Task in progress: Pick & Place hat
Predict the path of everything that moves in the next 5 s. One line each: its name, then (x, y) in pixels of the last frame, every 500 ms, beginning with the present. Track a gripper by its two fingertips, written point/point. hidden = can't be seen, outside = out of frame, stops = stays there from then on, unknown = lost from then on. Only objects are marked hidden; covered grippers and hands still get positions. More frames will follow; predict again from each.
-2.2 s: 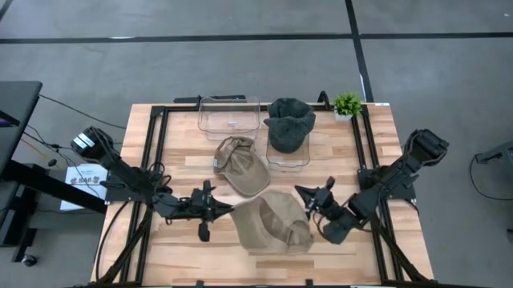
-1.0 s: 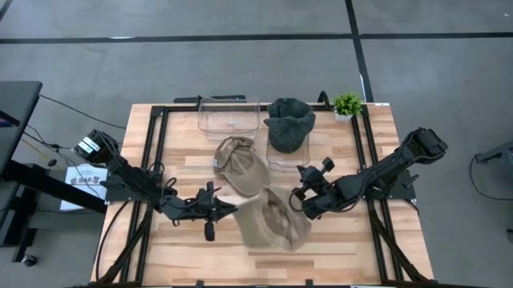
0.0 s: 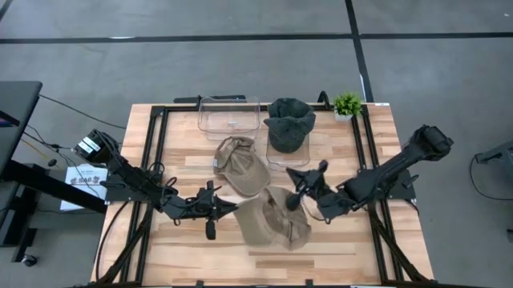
robot's right gripper: (286, 168)/(286, 168) (272, 167)/(272, 167) (280, 149)/(280, 149) (288, 149)/(288, 149) (289, 178)/(289, 178) (295, 181)/(295, 181) (284, 184)/(284, 184) (290, 168)/(290, 168) (290, 162)/(290, 162) (288, 165)/(288, 165) (278, 169)/(278, 169)

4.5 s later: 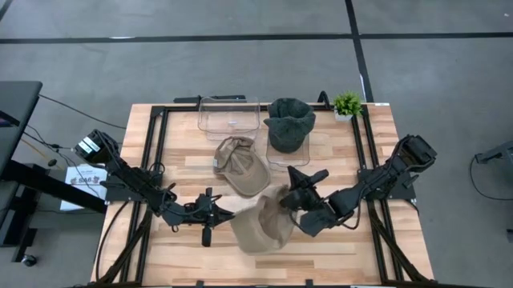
tan baseball cap: (264, 221) (265, 221) (266, 222) (266, 219) (264, 216) (260, 215) (256, 206) (258, 206) (257, 204) (255, 202) (249, 195)
robot's left gripper: (234, 216)/(234, 217) (234, 215)/(234, 216) (234, 215)/(234, 216) (234, 212)/(234, 213) (233, 210)/(233, 210) (228, 206)/(228, 206) (232, 197)/(232, 198) (233, 199)/(233, 199) (232, 197)/(233, 198) (229, 197)/(229, 197) (216, 197)/(217, 198)
robot's right gripper: (288, 165)/(288, 165) (278, 169)/(278, 169) (271, 162)/(271, 162) (272, 177)/(272, 177) (287, 177)/(287, 177) (278, 180)/(278, 180) (265, 178)/(265, 178) (251, 174)/(251, 174) (258, 176)/(258, 176) (271, 179)/(271, 179) (257, 212)/(257, 212)

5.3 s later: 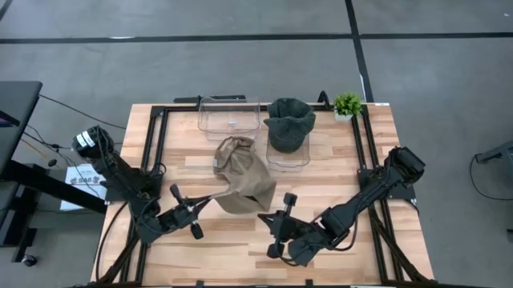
tan baseball cap: (245, 190) (244, 183) (250, 173) (260, 161) (269, 155) (272, 158) (272, 159) (272, 159) (272, 163) (271, 171) (272, 175)
robot's left gripper: (211, 198)/(211, 198) (209, 191)/(209, 191) (215, 181)/(215, 181) (225, 162)/(226, 163) (235, 155)/(235, 155) (241, 160)/(241, 161) (242, 161)/(242, 162) (240, 161)/(240, 162) (240, 167)/(241, 169) (231, 185)/(231, 189) (232, 195)/(231, 199)
robot's right gripper: (258, 215)/(258, 215) (262, 205)/(262, 205) (264, 234)/(264, 234) (267, 238)/(267, 238) (268, 202)/(268, 202) (265, 201)/(267, 197) (264, 192)/(268, 183) (258, 183)/(261, 177) (263, 182)/(263, 181) (266, 184)/(266, 184) (278, 193)/(278, 193)

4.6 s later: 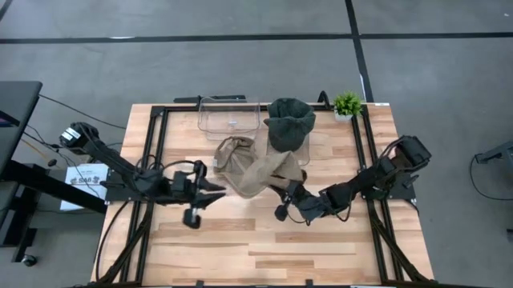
tan baseball cap: (271, 173) (272, 175) (273, 177) (271, 185) (269, 192) (269, 190) (268, 187) (267, 188) (265, 189) (265, 191) (265, 197)
robot's left gripper: (226, 190)/(226, 194) (238, 200)/(237, 203) (273, 217)/(272, 222) (286, 208)/(286, 212) (279, 177)/(281, 181) (273, 171)/(275, 175) (264, 154)/(264, 154) (254, 151)/(254, 151) (250, 146)/(250, 146) (270, 161)/(270, 161) (271, 153)/(271, 153)
robot's right gripper: (270, 185)/(270, 184) (278, 193)/(278, 193) (277, 192)/(277, 192) (273, 199)/(273, 199) (273, 204)/(273, 204) (274, 202)/(274, 202) (274, 201)/(274, 201) (274, 200)/(274, 200) (274, 200)/(274, 200) (273, 202)/(273, 202) (274, 206)/(274, 206)

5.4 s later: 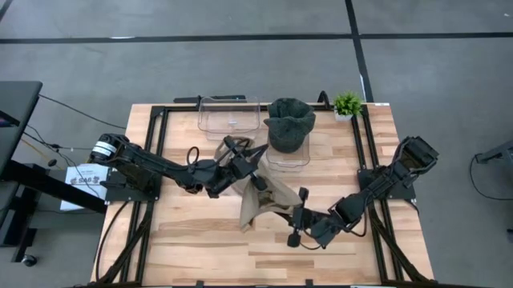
tan baseball cap: (267, 199) (267, 200) (266, 202) (267, 207) (270, 200) (273, 192) (266, 245) (281, 267) (268, 258) (272, 258) (275, 261)
robot's left gripper: (268, 145)/(268, 145) (271, 160)/(271, 160) (266, 178)/(266, 178) (259, 177)/(259, 177) (262, 183)/(262, 183) (249, 185)/(249, 185) (230, 188)/(230, 188) (226, 194)/(226, 194) (228, 237)/(228, 238) (237, 231)/(237, 231) (243, 241)/(243, 241)
robot's right gripper: (274, 212)/(274, 212) (275, 210)/(275, 210) (275, 207)/(275, 207) (277, 211)/(277, 211) (276, 207)/(276, 207) (280, 201)/(280, 200) (275, 250)/(275, 249) (289, 283)/(289, 282) (272, 270)/(272, 270) (262, 268)/(262, 268) (265, 271)/(264, 270)

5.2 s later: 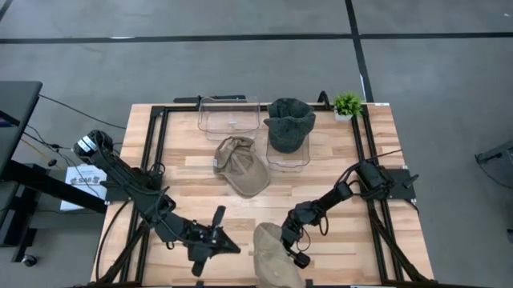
tan baseball cap: (277, 262) (272, 266) (268, 268) (269, 266) (269, 266) (269, 266) (264, 268) (258, 269) (251, 267) (238, 258) (232, 231)
robot's left gripper: (240, 252)/(240, 252) (240, 253)/(238, 257) (244, 249)/(239, 256) (253, 249)/(248, 256) (253, 253)/(248, 260) (255, 255)/(249, 262) (252, 260)/(251, 262) (242, 269)/(242, 269) (240, 268)/(240, 268) (221, 252)/(221, 252) (214, 221)/(214, 221)
robot's right gripper: (267, 273)/(267, 273) (268, 277)/(268, 277) (264, 283)/(264, 282) (262, 280)/(262, 279) (262, 280)/(262, 280) (262, 279)/(261, 279) (261, 279)/(260, 279) (260, 279)/(259, 279) (256, 277)/(248, 270) (253, 267)/(242, 257) (256, 263)/(246, 255)

